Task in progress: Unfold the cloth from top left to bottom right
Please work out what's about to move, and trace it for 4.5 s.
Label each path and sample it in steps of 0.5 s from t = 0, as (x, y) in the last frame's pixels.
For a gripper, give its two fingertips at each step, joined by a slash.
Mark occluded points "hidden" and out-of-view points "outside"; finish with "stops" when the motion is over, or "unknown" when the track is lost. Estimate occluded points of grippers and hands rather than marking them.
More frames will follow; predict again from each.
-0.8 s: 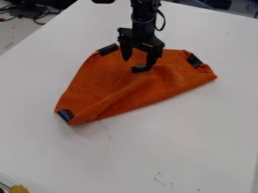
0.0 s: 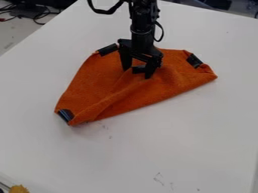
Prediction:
orange cloth with black taped corners: (124, 81) (125, 82) (125, 83) (125, 83) (124, 82) (124, 82) (124, 82) (125, 86) (127, 92) (128, 97)
black robot gripper: (125, 71)/(147, 79) (126, 71)/(148, 80) (129, 71)/(148, 82) (134, 73)/(146, 82) (137, 71)/(145, 78) (137, 70)/(144, 76) (137, 70)/(143, 75) (142, 85)/(153, 91) (152, 111)/(171, 118) (160, 132)/(186, 139)

